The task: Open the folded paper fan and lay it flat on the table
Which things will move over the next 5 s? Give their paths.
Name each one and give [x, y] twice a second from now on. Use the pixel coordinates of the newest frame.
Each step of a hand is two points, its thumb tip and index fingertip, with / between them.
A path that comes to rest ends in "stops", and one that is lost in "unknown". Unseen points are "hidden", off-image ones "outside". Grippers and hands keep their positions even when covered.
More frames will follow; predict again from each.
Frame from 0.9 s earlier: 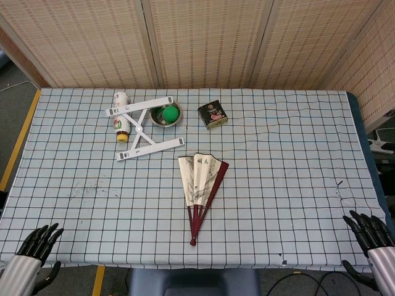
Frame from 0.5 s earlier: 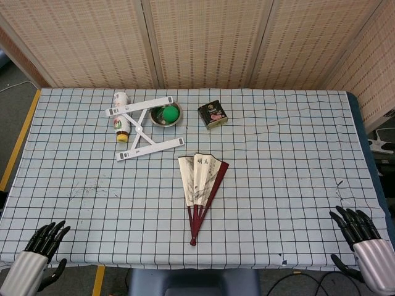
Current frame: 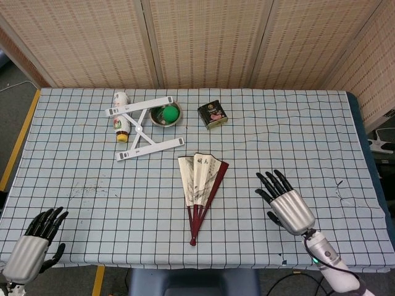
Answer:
paper folding fan with red ribs: [201, 188] [201, 188] [198, 187] [196, 187] [194, 183] [178, 168] [135, 169] [131, 171] [142, 165] [157, 153] [171, 154]
left robot hand: [63, 244]/[68, 212] [59, 232]/[62, 201] [57, 229]/[60, 198] [55, 228]/[57, 197] [64, 229]/[66, 199] [83, 226]/[83, 196] [119, 212]/[112, 181] [129, 194]/[113, 165] [121, 192]/[113, 172] [111, 192]/[111, 179] [100, 196]/[101, 179]
right robot hand: [268, 213]/[256, 191] [230, 187]/[223, 176] [215, 192]/[208, 181] [204, 195]/[197, 185] [196, 189]/[189, 180] [185, 157]/[183, 151] [149, 155]/[146, 149] [146, 157]/[143, 151] [166, 147]/[162, 141] [190, 146]/[186, 139] [216, 158]/[211, 150]

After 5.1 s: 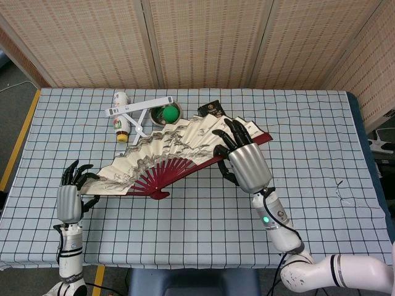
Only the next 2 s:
paper folding fan with red ribs: [174, 157] [185, 172] [188, 195] stops
left robot hand: [98, 197]/[99, 178] [96, 202]/[98, 178] [104, 203]/[105, 179] [90, 207]/[88, 179] [49, 225]/[46, 192]
right robot hand: [220, 161]/[215, 154] [239, 178]/[235, 171] [245, 195]/[235, 168] [282, 214]/[277, 177] [356, 229]/[369, 189]

